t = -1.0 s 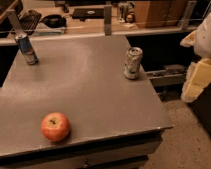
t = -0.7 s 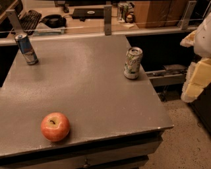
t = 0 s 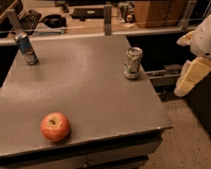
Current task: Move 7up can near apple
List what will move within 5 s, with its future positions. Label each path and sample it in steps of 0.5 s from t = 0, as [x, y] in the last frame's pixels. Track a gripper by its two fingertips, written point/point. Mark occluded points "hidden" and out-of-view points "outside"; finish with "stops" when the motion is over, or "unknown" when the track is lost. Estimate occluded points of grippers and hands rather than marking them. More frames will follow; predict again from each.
7up can: [133, 63] [133, 63] [133, 63] [133, 63] [133, 62] [133, 57] [135, 51] [132, 52] [126, 55] [104, 67] [90, 80]
robot gripper: [179, 94]/[178, 42] [163, 88]/[166, 43] [149, 83]/[156, 43] [137, 77]/[146, 43] [126, 73]/[135, 48] [126, 64]/[131, 50] [128, 58]/[134, 43] [125, 60]/[131, 44] [119, 63]/[125, 47] [97, 77]/[103, 58] [84, 91]/[90, 70]

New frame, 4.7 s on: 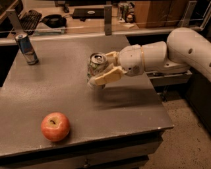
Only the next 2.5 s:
7up can: [98, 71] [87, 85] [80, 93] [77, 96] [75, 97] [75, 98]
robot gripper: [91, 82]/[97, 62] [81, 96]/[86, 74] [75, 105]/[79, 81] [72, 109]/[75, 83] [73, 114]/[73, 78] [74, 117]/[72, 76]

